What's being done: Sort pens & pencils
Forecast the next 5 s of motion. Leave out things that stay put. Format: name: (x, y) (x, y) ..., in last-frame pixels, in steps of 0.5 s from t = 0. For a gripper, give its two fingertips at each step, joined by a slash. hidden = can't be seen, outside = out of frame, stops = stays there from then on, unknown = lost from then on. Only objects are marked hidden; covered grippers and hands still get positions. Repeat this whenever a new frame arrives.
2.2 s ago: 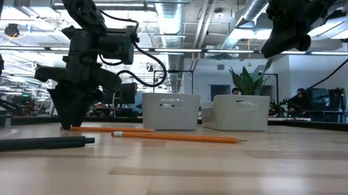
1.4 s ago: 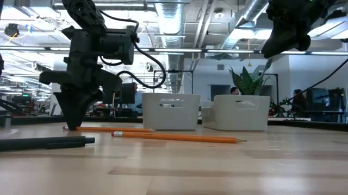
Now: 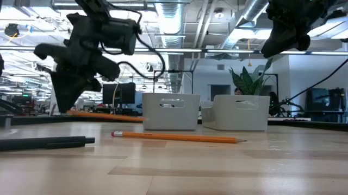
orange pencil: (108, 116) (121, 80) (159, 28) (177, 9) (186, 0) (189, 0) (193, 0) stops
robot's left gripper: (62, 111)/(61, 111) (79, 86)/(78, 85) (133, 45)/(133, 44) (165, 17)/(165, 16) (175, 18)/(175, 17) (179, 18)/(179, 17) (184, 16)/(184, 15) (185, 15)/(185, 14) (184, 17)/(184, 16) (182, 23)/(182, 22) (184, 20)/(185, 19)
robot's right gripper: (262, 53)/(265, 57) (253, 43)/(256, 49) (238, 16)/(242, 31) outside outside outside outside stops

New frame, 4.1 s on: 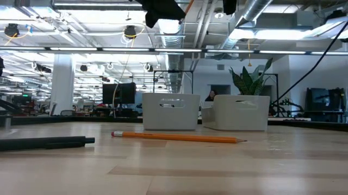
robot's left gripper: (183, 19)/(184, 18) (182, 23)/(183, 22) (184, 20)/(185, 19) (185, 19)/(185, 18) (185, 14)/(186, 13) (184, 14)/(184, 13) (185, 11)/(186, 9) stops
robot's right gripper: outside outside outside outside outside outside/(197, 2) outside outside outside outside outside

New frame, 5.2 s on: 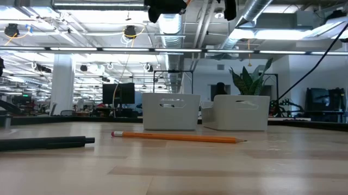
orange pencil: (195, 0) (196, 1) (204, 18) (218, 38) (229, 66) (228, 88) hidden hidden hidden hidden hidden
robot's left gripper: (184, 12)/(185, 9) (173, 27)/(174, 23) (157, 40)/(156, 37) (153, 43)/(152, 40) stops
robot's right gripper: outside outside (195, 7)/(196, 9) (216, 43)/(215, 40) (230, 69)/(227, 66) (233, 100)/(230, 98) (235, 111)/(231, 109) (235, 111)/(231, 109) (237, 112)/(229, 107) (236, 107)/(225, 100) (226, 73)/(219, 65)

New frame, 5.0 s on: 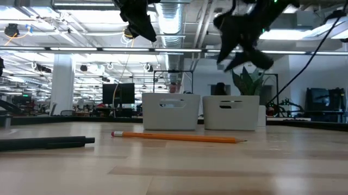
robot's left gripper: (154, 41)/(153, 37) (163, 33)/(163, 29) (170, 5)/(170, 0) outside outside (122, 5)/outside (116, 19)/(116, 13) (115, 22)/(114, 17) (112, 26)/(111, 22) stops
robot's right gripper: (226, 73)/(219, 65) (211, 18)/(215, 18) outside outside outside (189, 9)/(192, 23) (164, 35)/(169, 48) (178, 83)/(186, 94) (201, 99)/(207, 106) (210, 105)/(215, 111) (192, 99)/(199, 106)

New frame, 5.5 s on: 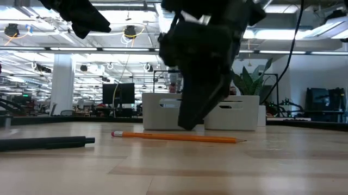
orange pencil: (179, 138) (179, 138) (179, 137) (180, 136) (186, 135) (171, 129) (156, 92) (181, 70) (202, 54) (221, 72) (227, 95)
robot's left gripper: (110, 31)/(109, 27) (108, 35)/(107, 31) (108, 35)/(107, 31) (108, 35)/(107, 31) (108, 35)/(107, 31) (108, 35)/(107, 31) (107, 37)/(105, 33) (104, 40)/(102, 36) stops
robot's right gripper: (184, 123)/(190, 127) (186, 137)/(191, 138) (196, 142)/(199, 142) (209, 145)/(210, 144) (208, 145)/(210, 145) (186, 130)/(189, 131) (169, 92)/(172, 94) (191, 69)/(193, 69) (212, 53)/(215, 52) (228, 74)/(231, 74) (238, 97)/(241, 97)

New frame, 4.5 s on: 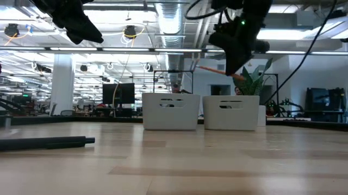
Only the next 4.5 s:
orange pencil: (221, 72) (227, 95) (228, 96) hidden hidden hidden hidden hidden hidden hidden
robot's left gripper: (102, 42)/(101, 38) (103, 42)/(102, 38) (103, 42)/(102, 38) (103, 42)/(102, 38) (103, 43)/(103, 40) (103, 43)/(103, 39) (103, 43)/(103, 39) (103, 43)/(103, 39) (111, 33)/(111, 27) (120, 30)/(120, 21)
robot's right gripper: (228, 74)/(231, 74) (238, 97)/(241, 97) (239, 98)/(242, 98) (239, 100)/(243, 99) (233, 94)/(237, 94) (211, 50)/(214, 52) (221, 18)/(223, 22) (245, 26)/(245, 32) (268, 41)/(268, 47) (273, 41)/(271, 47)

